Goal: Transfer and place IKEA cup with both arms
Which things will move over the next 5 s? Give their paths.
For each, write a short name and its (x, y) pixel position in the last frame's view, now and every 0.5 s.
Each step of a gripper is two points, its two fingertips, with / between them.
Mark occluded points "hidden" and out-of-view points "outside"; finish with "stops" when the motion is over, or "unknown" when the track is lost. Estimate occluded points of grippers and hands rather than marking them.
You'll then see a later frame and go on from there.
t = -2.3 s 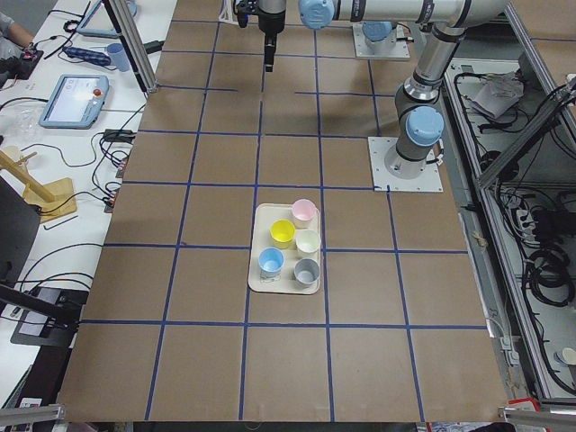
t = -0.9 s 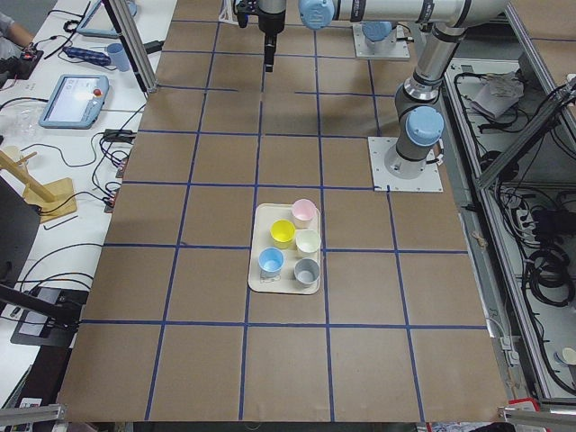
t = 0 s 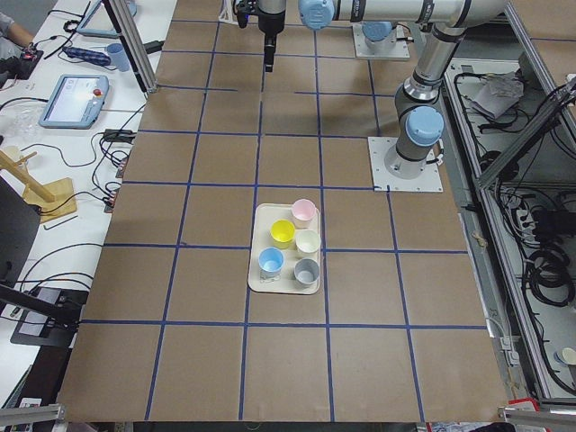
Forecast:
robot's left gripper: (269, 72)/(271, 54) (269, 72)/(271, 54) (269, 72)/(271, 54) (269, 72)/(271, 54) (273, 72)/(273, 51) (278, 70)/(276, 45) (283, 61)/(279, 34) (279, 36)/(273, 8) (273, 19)/outside (274, 13)/outside (273, 11)/outside
robot's right gripper: outside outside outside outside outside outside outside outside outside/(269, 0) outside/(273, 4) outside/(274, 5)

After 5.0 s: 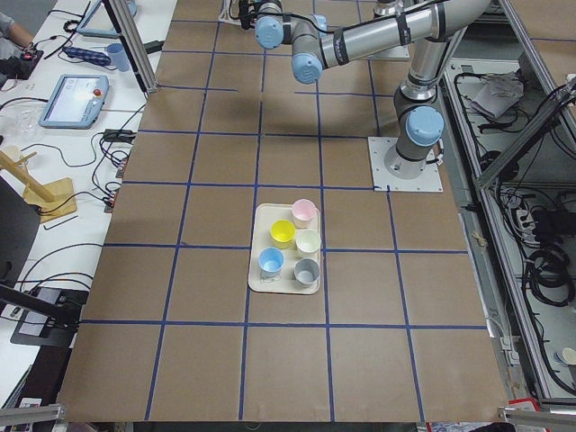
light blue cup: hidden hidden hidden hidden hidden hidden hidden (264, 38) (266, 65) (267, 99) (267, 144)
robot's left gripper: (273, 11)/outside (271, 10)/outside outside outside outside outside (266, 6)/(266, 5) (263, 27)/(263, 26) (266, 57)/(266, 56) (272, 90)/(272, 89) (271, 144)/(272, 143)
robot's right gripper: outside/(274, 5) outside/(274, 5) outside/(274, 6) outside/(274, 6) outside/(275, 5) outside/(273, 4) outside outside outside outside outside

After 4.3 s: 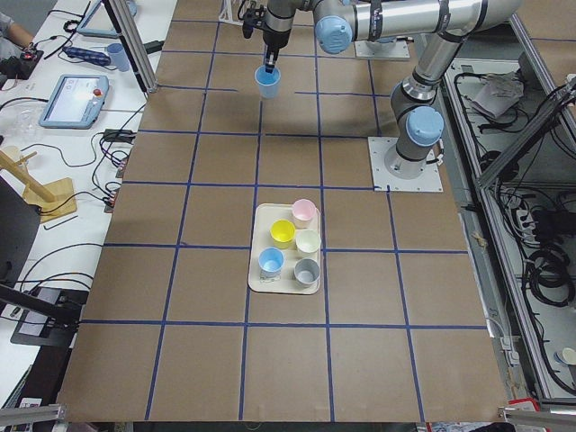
light blue cup: (267, 82) (267, 127) (267, 172) (270, 191) (275, 199) (279, 207) stops
robot's left gripper: (270, 75)/(270, 74) (273, 124)/(273, 123) (269, 170)/(269, 169) (273, 190)/(273, 189) (276, 197)/(276, 196) (276, 202)/(277, 198) (272, 200)/(277, 178) (269, 156)/(277, 135) (270, 111)/(277, 93) (275, 80)/(279, 64) (275, 67)/(279, 52)

